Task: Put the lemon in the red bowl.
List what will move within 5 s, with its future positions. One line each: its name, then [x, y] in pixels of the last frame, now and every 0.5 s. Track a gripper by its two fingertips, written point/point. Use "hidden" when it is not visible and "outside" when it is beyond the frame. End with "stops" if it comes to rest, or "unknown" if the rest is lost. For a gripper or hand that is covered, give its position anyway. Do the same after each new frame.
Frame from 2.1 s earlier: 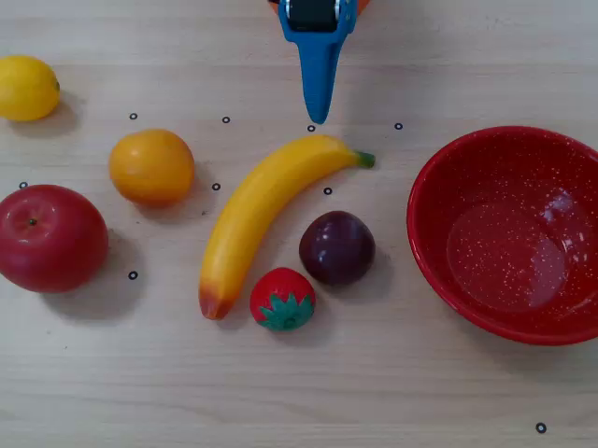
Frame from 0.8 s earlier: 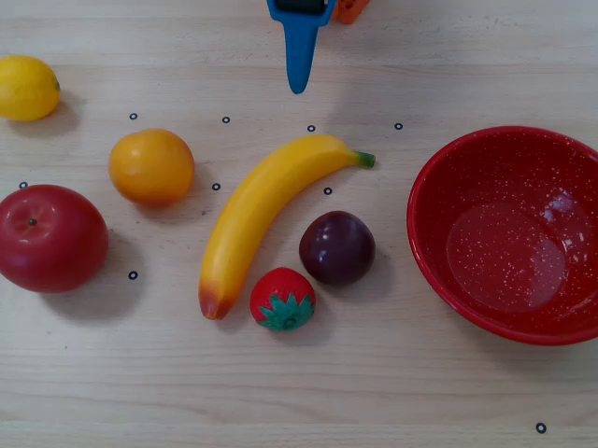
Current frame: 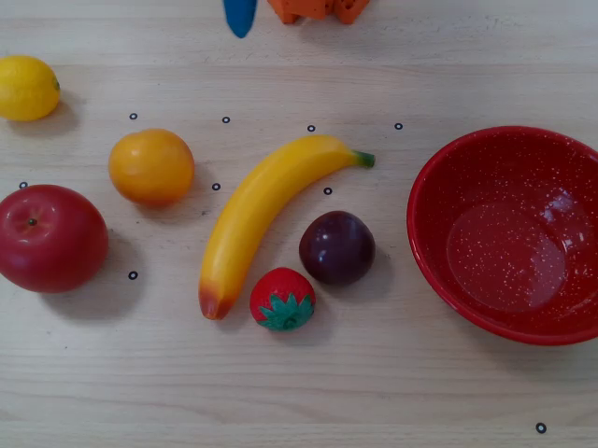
blue robot gripper: [240, 36]/[242, 33] [140, 30]/[148, 23] [36, 39]/[45, 34] [4, 51]/[14, 25] [0, 67]/[17, 21] [0, 80]/[29, 23] [0, 105]/[34, 43] [0, 130]/[39, 63] [0, 147]/[41, 76] stops

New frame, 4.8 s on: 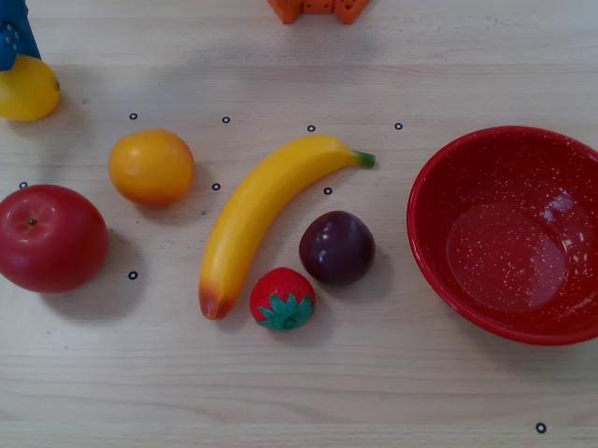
yellow lemon: [23, 88] [23, 88] [23, 88] [25, 85] [23, 85] [24, 83] [85, 71] [161, 57] [353, 38] [515, 95] [537, 172]
blue robot gripper: [0, 149]/[39, 78] [0, 147]/[39, 78] [6, 144]/[39, 78] [14, 138]/[39, 78] [11, 131]/[35, 77] [11, 127]/[36, 74] [76, 120]/[96, 69] [157, 113]/[169, 64] [370, 91]/[356, 50] [555, 138]/[490, 100] [585, 207]/[498, 171]

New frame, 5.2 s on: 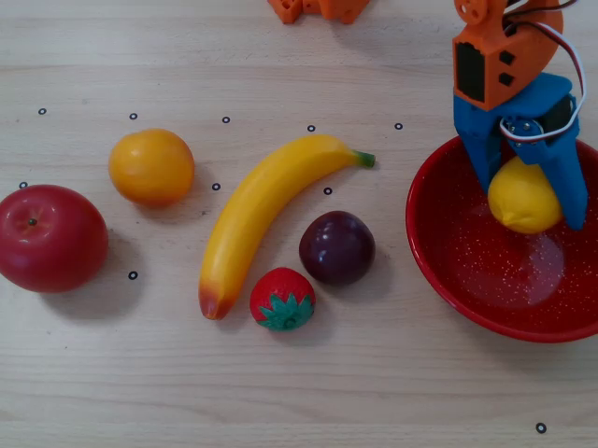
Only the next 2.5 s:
yellow lemon: [527, 194] [543, 266] [520, 260] [497, 254] [471, 223] [472, 224]
blue robot gripper: [577, 227]/[491, 193] [594, 203]/[539, 183] [464, 154]/[433, 125] [333, 105]/[327, 68] [287, 111]/[289, 95] [307, 126]/[308, 116]

